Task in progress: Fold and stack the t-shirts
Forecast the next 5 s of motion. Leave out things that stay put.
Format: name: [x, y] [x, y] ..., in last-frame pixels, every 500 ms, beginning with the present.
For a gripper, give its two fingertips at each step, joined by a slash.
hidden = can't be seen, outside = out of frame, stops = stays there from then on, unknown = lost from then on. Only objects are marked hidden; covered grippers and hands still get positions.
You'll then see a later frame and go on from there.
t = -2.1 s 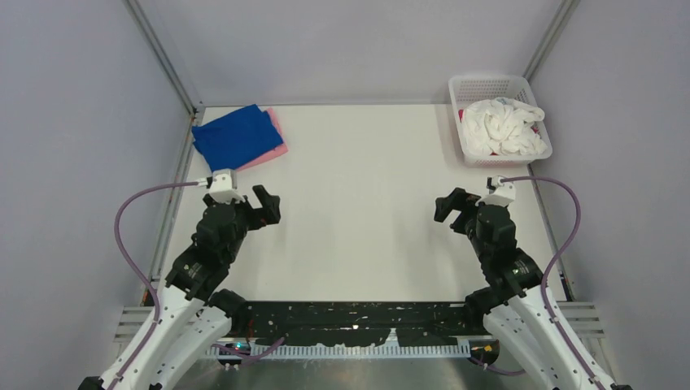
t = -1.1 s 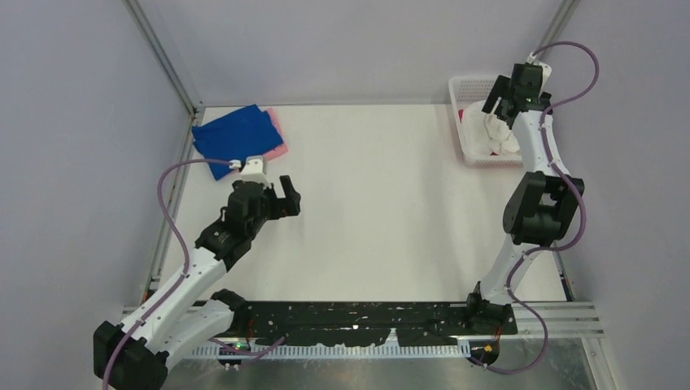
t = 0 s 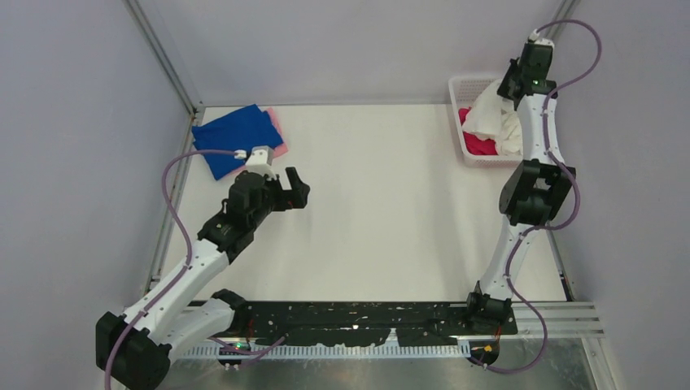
white printed t-shirt: [499, 117] [441, 152] [383, 187] [337, 216] [347, 222] [350, 222] [347, 217] [348, 200] [354, 189] [348, 213] [349, 217]
robot's left gripper: [278, 187]/[308, 186] [276, 189]/[306, 188] [258, 195]/[288, 189] [263, 215]/[291, 206] [281, 242]/[309, 233] [291, 219]/[313, 213] [294, 208]/[295, 208] [277, 178]/[278, 177] [242, 169]/[242, 169] [276, 170]/[281, 169] [257, 177]/[285, 164]
robot's right gripper: [504, 89]/[506, 90] outside [385, 41]/[386, 40] [421, 176]/[439, 183] [440, 189]/[469, 201] [424, 194]/[452, 201] [416, 188]/[428, 190] [435, 166]/[436, 166] [479, 161]/[481, 161] [448, 178]/[457, 179] [447, 170]/[477, 181]

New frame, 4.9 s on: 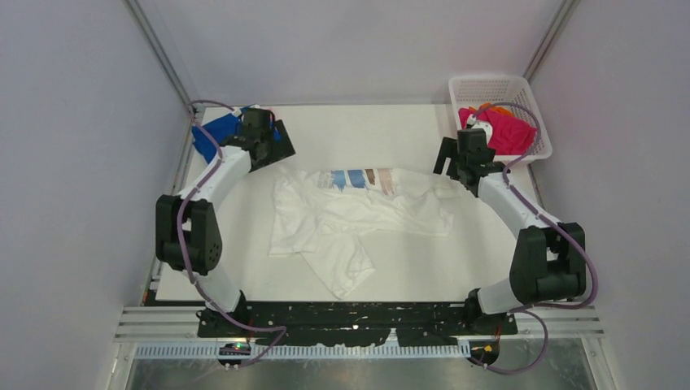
white printed t-shirt: [349, 217] [349, 217] [349, 217] [349, 217] [348, 217] [346, 217] [345, 209] [342, 236] [343, 245] [351, 238] [351, 243]
robot's left gripper: [263, 165]/[291, 153] [251, 243]/[277, 226] [269, 252]/[283, 244] [278, 245]/[279, 245] [276, 243]/[277, 243] [263, 204]/[263, 203] [194, 153]/[195, 153] [48, 169]/[48, 170] [135, 89]/[136, 89] [272, 120]/[292, 119] [270, 135]/[299, 131]
robot's right gripper: [441, 167]/[471, 174] [460, 210]/[486, 228] [457, 220]/[482, 236] [450, 224]/[469, 236] [438, 222]/[447, 227] [450, 201]/[451, 202] [508, 149]/[509, 150] [593, 167]/[594, 167] [545, 142]/[546, 143] [441, 163]/[457, 169] [430, 152]/[457, 163]

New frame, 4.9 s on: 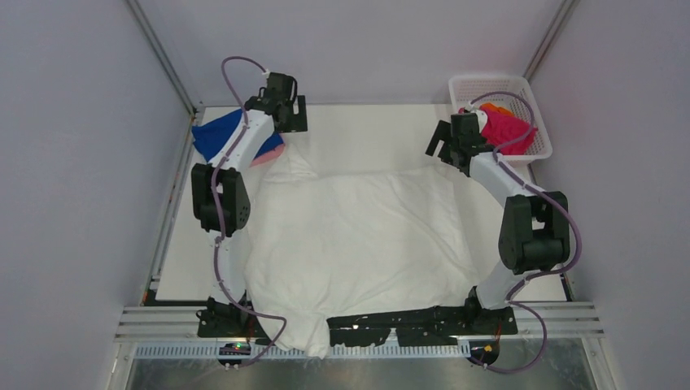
white printed t-shirt: [351, 243] [351, 243] [351, 243] [351, 243] [351, 243] [351, 243] [352, 241] [353, 230] [355, 212] stops
robot's left gripper: [271, 131]/[300, 129] [283, 166]/[309, 156] [291, 172]/[314, 159] [303, 164]/[321, 151] [320, 141]/[337, 125] [286, 159]/[312, 148] [280, 210]/[307, 200] [289, 183]/[315, 173] [298, 156]/[322, 145] [300, 144]/[323, 133] [287, 209]/[315, 202]
robot's right gripper: [431, 150]/[459, 161] [416, 177]/[441, 187] [414, 176]/[439, 185] [415, 175]/[440, 185] [419, 176]/[443, 186] [421, 186]/[446, 196] [418, 194]/[443, 204] [424, 177]/[448, 189] [426, 168]/[450, 182] [427, 169]/[451, 181] [422, 178]/[447, 186]

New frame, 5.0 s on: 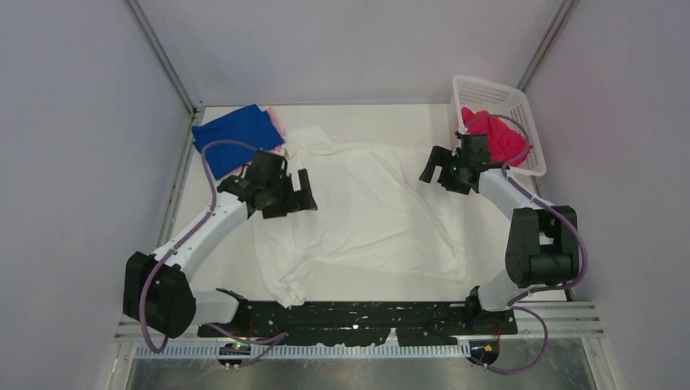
crimson t-shirt: [495, 138] [506, 128] [492, 129] stops
robot's left gripper: [286, 212]/[315, 205] [275, 246]/[304, 238] [275, 248]/[304, 240] [277, 250]/[306, 243] [281, 271]/[310, 266] [303, 287]/[331, 291] [312, 282]/[341, 291] [287, 281]/[318, 286] [314, 288]/[343, 296] [317, 286]/[346, 296] [328, 290]/[356, 300]
robot's right gripper: [421, 178]/[447, 187] [443, 165]/[467, 177] [433, 162]/[449, 179] [441, 171]/[456, 190] [453, 183]/[473, 201] [458, 186]/[479, 204] stops

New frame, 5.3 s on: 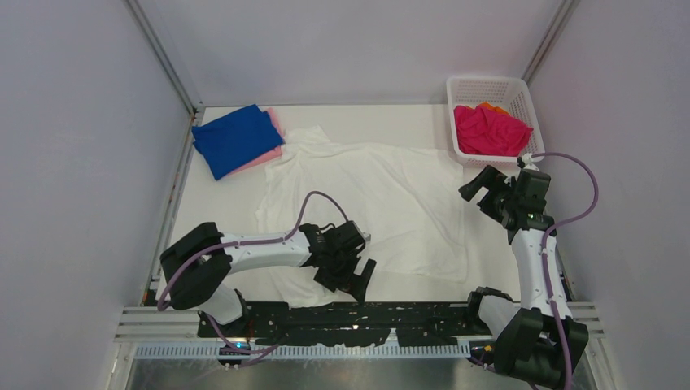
robot's left gripper: [336, 290]/[363, 301] [318, 238]/[348, 247] [290, 193]/[319, 186] [285, 202]/[312, 192] [283, 201]/[309, 191] stops
robot's right gripper: [461, 190]/[484, 206] [435, 195]/[463, 203] [410, 188]/[438, 192] [418, 173]/[444, 180] [426, 172]/[455, 171] [438, 165]/[460, 154] [450, 160]/[457, 155] [457, 154]/[458, 153] [461, 141]/[462, 140] [456, 150]/[462, 142] [446, 160]/[454, 149]

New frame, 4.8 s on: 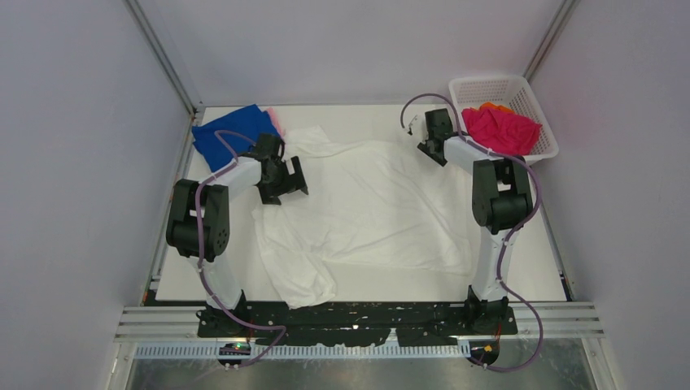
robot's left gripper: [280, 202]/[306, 192] [280, 202]/[306, 192] [280, 202]/[306, 192] [278, 202]/[305, 192] [278, 201]/[304, 191] [271, 189]/[299, 178] [270, 266]/[302, 260] [280, 306]/[304, 304] [298, 302]/[305, 301] [304, 300]/[305, 300] [303, 308]/[303, 308]
robot's right gripper: [446, 157]/[454, 146] [451, 162]/[458, 153] [458, 160]/[459, 159] [467, 145]/[467, 144] [454, 153]/[465, 136] [421, 141]/[439, 118] [407, 150]/[438, 148] [434, 188]/[464, 199] [441, 201]/[470, 215] [449, 233]/[473, 254] [443, 252]/[464, 276]

